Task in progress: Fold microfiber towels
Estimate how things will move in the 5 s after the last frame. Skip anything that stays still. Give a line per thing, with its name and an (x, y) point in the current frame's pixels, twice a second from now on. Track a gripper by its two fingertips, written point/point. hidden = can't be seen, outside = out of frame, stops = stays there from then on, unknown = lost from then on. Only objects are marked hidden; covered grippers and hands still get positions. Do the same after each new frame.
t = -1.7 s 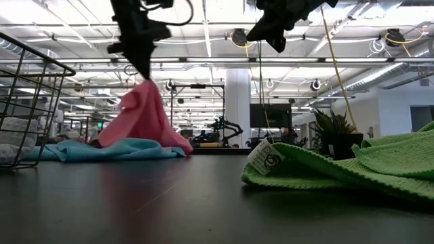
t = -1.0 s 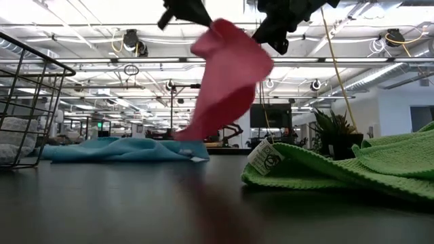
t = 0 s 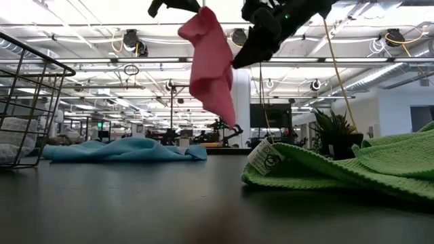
pink microfiber towel: (210, 68) (206, 68) (201, 68) (207, 65) (244, 57) (307, 49) (322, 52) (305, 63) (267, 72) (248, 70) (252, 72)
robot's left gripper: (202, 11)/(202, 11) (201, 11)/(201, 11) (202, 11)/(202, 11) (202, 11)/(202, 11) (202, 11)/(202, 11) (207, 6)/(207, 6) (259, 24)/(265, 16) (258, 50)/(268, 51) (267, 33)/(279, 31) (240, 53)/(252, 55) (239, 57)/(246, 59)
robot's right gripper: (232, 64)/(233, 67) (220, 50)/(223, 56) (208, 60)/(211, 65) (220, 38)/(220, 38) (261, 7)/(261, 7) outside outside outside (258, 10)/(258, 10) outside (254, 0)/(254, 0)

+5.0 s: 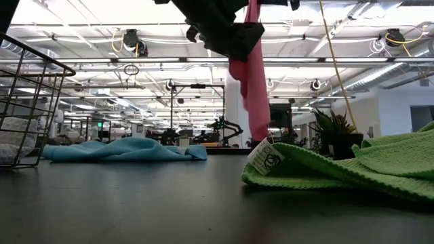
pink microfiber towel: (252, 72) (239, 73) (251, 66) (239, 74) (248, 79) (269, 83) (237, 93) (235, 96) (241, 104) (238, 104) (241, 97)
robot's left gripper: (239, 57)/(246, 59) (220, 36)/(220, 36) (206, 3)/(206, 3) (205, 30)/(205, 30) (210, 39)/(210, 39) (214, 18)/(214, 18) (200, 50)/(201, 50) (202, 53)/(203, 53) (211, 53)/(211, 53) (208, 54)/(208, 54) (211, 49)/(211, 49)
robot's right gripper: (254, 0)/(254, 0) (269, 22)/(269, 22) outside (280, 29)/(280, 29) (287, 27)/(287, 27) outside (286, 46)/(286, 46) (282, 61)/(282, 61) (296, 57)/(296, 57) (294, 65)/(294, 65) (291, 61)/(291, 61)

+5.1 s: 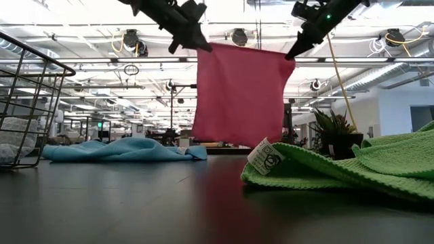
pink microfiber towel: (241, 96) (255, 123) (268, 130) (269, 133) (266, 139) (266, 143) (268, 147) (268, 148) stops
robot's left gripper: (209, 53)/(210, 53) (214, 92)/(214, 92) (210, 101)/(210, 101) (203, 109)/(203, 109) (206, 118)/(206, 118) (205, 142)/(205, 142) (208, 140)/(210, 140) (204, 139)/(211, 139) (215, 131)/(222, 128) (212, 136)/(218, 136) (212, 143)/(217, 142)
robot's right gripper: (292, 62)/(292, 62) (318, 99)/(318, 99) (347, 117)/(347, 117) (347, 111)/(347, 111) (318, 115)/(318, 115) (306, 128)/(306, 128) (306, 137)/(306, 137) (305, 136)/(305, 134) (290, 98)/(293, 101) (320, 133)/(321, 135) (322, 141)/(322, 141)

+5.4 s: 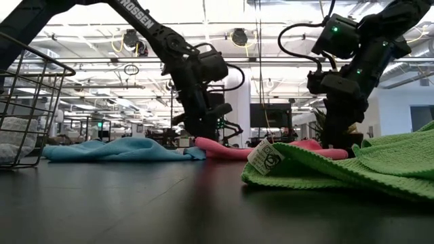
pink microfiber towel: (270, 150) (274, 151) (274, 151) (275, 151) (275, 151) (275, 151) (275, 151) (275, 151) (275, 151) (256, 152) (250, 147)
blue microfiber towel: (123, 150) (123, 150) (123, 150) (123, 150) (123, 150) (123, 150) (123, 150) (123, 150) (123, 150) (110, 150) (111, 150)
robot's left gripper: (210, 147)/(215, 147) (206, 149)/(211, 149) (208, 137)/(213, 137) (207, 114)/(206, 116) (209, 111)/(206, 114) (208, 131)/(203, 136) (209, 131)/(203, 137) (208, 141)/(202, 148) (207, 144)/(207, 144) (178, 149)/(178, 149) (198, 125)/(198, 125)
robot's right gripper: (322, 141)/(322, 141) (342, 159)/(342, 159) (331, 133)/(331, 133) (307, 86)/(307, 86) (307, 82)/(308, 87) (305, 74)/(306, 85) stops

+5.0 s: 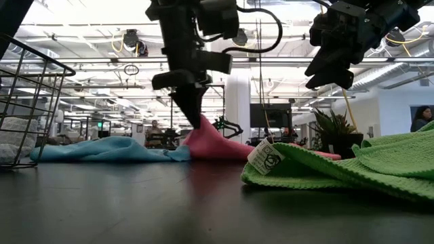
pink microfiber towel: (250, 147) (250, 147) (250, 146) (250, 146) (250, 146) (251, 144) (254, 138) (256, 141) (253, 142) (253, 140) (265, 135)
robot's left gripper: (198, 125)/(198, 125) (200, 123)/(200, 123) (200, 124)/(200, 124) (200, 124)/(200, 124) (200, 124)/(200, 124) (200, 123)/(200, 123) (225, 105)/(225, 105) (236, 116)/(236, 116) (234, 116)/(234, 116) (240, 107)/(240, 107) (265, 83)/(265, 83)
robot's right gripper: (305, 74)/(306, 86) (311, 96)/(313, 102) (291, 135)/(291, 135) (281, 133)/(281, 133) (294, 148)/(294, 148) (298, 150)/(298, 150) (300, 150)/(300, 150) (298, 151)/(298, 151) (283, 160)/(283, 160) (268, 148)/(268, 148) (304, 114)/(304, 114)

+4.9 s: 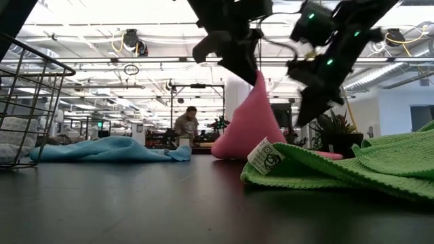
pink microfiber towel: (263, 134) (273, 137) (280, 141) (281, 147) (281, 150) (281, 150) (281, 150) (280, 149) (280, 148) (302, 146) (327, 148)
robot's left gripper: (259, 84)/(259, 84) (284, 107)/(284, 107) (292, 100)/(291, 102) (242, 96)/(246, 97) (193, 80)/(200, 82) (195, 80)/(201, 81) stops
robot's right gripper: (298, 126)/(298, 126) (313, 88)/(313, 88) (314, 94)/(314, 94) (318, 90)/(318, 90) (332, 112)/(334, 117) (339, 138)/(347, 153) (317, 143)/(325, 158) (296, 128)/(297, 129) (302, 132)/(302, 132) (329, 125)/(329, 125) (351, 136)/(351, 136)

